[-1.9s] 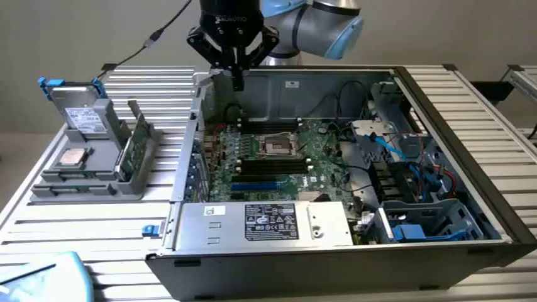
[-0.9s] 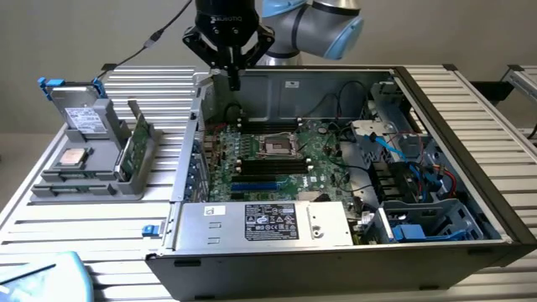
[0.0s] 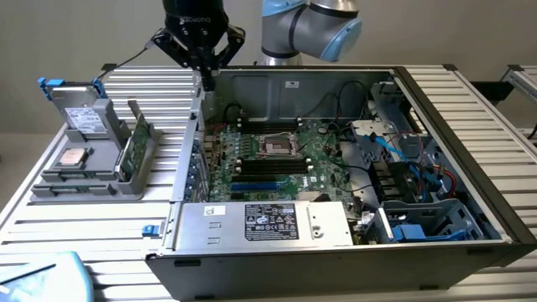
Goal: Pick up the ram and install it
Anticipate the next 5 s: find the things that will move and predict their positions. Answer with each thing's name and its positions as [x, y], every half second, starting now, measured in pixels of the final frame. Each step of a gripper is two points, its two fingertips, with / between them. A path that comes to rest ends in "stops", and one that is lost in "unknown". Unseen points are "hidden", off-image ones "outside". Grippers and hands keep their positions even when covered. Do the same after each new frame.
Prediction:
gripper: [211, 87]/[211, 87] [197, 88]/[196, 88] [183, 89]/[183, 89] [170, 89]/[169, 89] [156, 90]/[156, 90] [142, 91]/[142, 91] [129, 93]/[129, 93] [116, 95]/[116, 95] [104, 97]/[103, 97] [91, 98]/[90, 98] [77, 99]/[77, 99]

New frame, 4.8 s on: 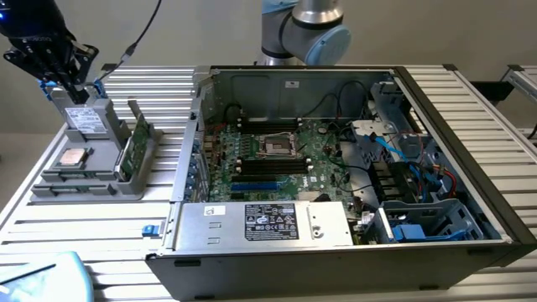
gripper: [83, 99]/[82, 99] [69, 99]/[69, 99] [58, 99]/[58, 99] [58, 99]/[58, 99] [58, 99]/[58, 99] [58, 99]/[58, 99] [57, 99]/[57, 99] [57, 99]/[57, 99] [56, 100]/[55, 100] [54, 100]/[53, 100] [51, 101]/[51, 101]

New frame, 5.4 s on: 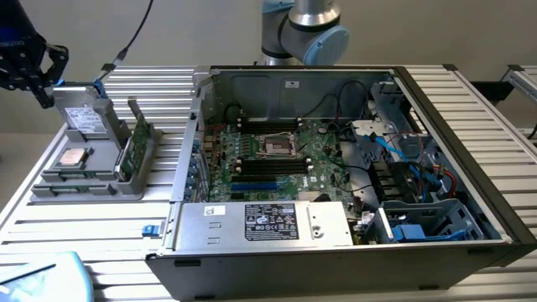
gripper: [49, 102]/[49, 102] [47, 103]/[47, 103] [45, 105]/[45, 105] [46, 107]/[45, 107] [46, 110]/[46, 110] [46, 112]/[46, 112] [47, 113]/[46, 114] [47, 115]/[46, 115] stops

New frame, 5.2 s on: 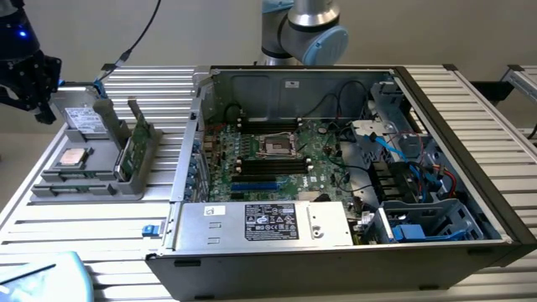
gripper: [47, 119]/[47, 119] [47, 120]/[47, 120] [48, 121]/[47, 121] [48, 122]/[47, 122] [48, 122]/[47, 122] [48, 122]/[47, 122] [50, 119]/[45, 125] [52, 116]/[42, 128] [52, 116]/[42, 128] [52, 116]/[42, 128] [48, 118]/[39, 130]

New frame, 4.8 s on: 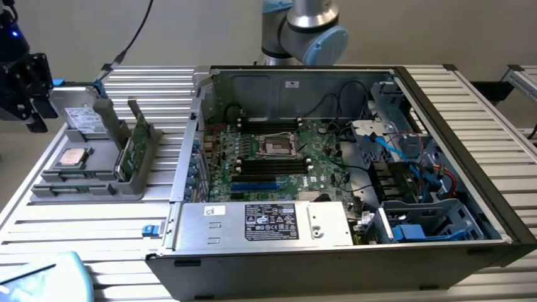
gripper: [50, 116]/[41, 129] [46, 121]/[36, 133] [44, 126]/[34, 139] [43, 132]/[33, 146] [48, 137]/[38, 151] [51, 141]/[42, 156] [57, 147]/[48, 161] [60, 151]/[52, 166] [63, 155]/[55, 169] [66, 158]/[58, 172] [68, 161]/[60, 176]

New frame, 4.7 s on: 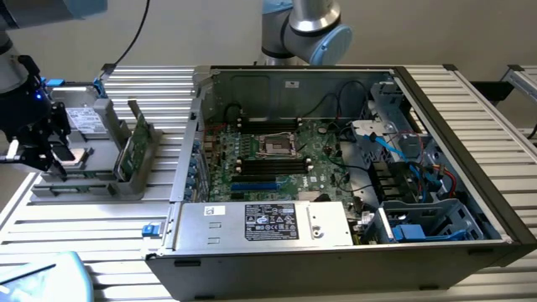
gripper: [67, 159]/[59, 174] [69, 163]/[61, 177] [71, 166]/[64, 180] [74, 169]/[66, 183] [75, 172]/[68, 186] [76, 176]/[69, 190] [78, 179]/[71, 193] [80, 182]/[73, 196] stops

